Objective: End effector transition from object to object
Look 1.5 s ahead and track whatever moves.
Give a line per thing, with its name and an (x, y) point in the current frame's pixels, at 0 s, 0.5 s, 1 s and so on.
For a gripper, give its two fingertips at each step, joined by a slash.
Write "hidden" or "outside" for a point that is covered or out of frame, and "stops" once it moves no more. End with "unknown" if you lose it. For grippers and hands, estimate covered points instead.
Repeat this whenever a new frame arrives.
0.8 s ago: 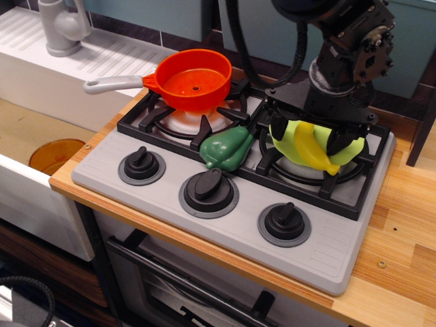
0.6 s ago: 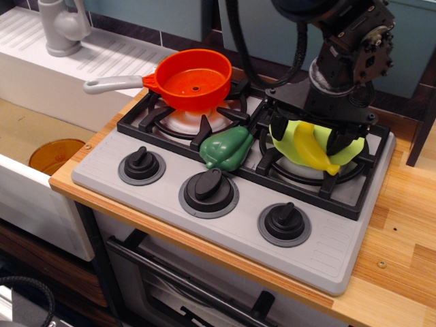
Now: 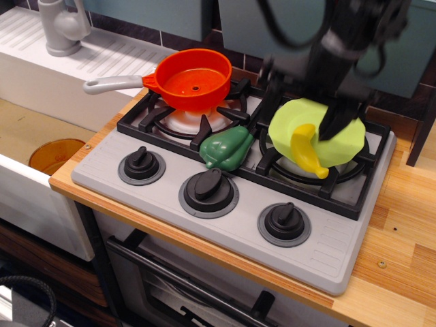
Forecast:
black robot gripper: (268, 119)/(323, 139) (270, 100)/(331, 125) (240, 103)/(297, 127) (222, 118)/(275, 141)

